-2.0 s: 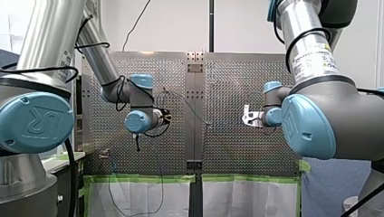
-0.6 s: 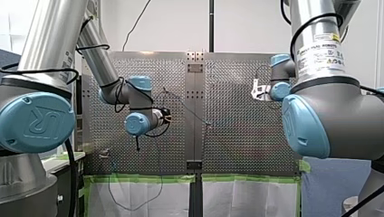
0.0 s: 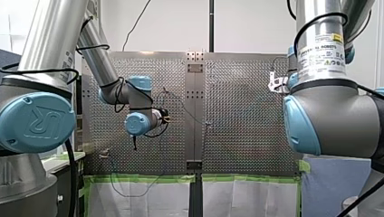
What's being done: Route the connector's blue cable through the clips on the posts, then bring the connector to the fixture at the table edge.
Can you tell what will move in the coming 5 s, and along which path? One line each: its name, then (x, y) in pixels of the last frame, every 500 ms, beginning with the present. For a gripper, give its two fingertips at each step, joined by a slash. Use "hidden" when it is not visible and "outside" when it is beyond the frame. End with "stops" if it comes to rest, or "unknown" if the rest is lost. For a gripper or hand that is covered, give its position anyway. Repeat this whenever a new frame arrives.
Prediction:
right gripper: (269, 86)/(271, 90) (279, 93)/(281, 97) stops

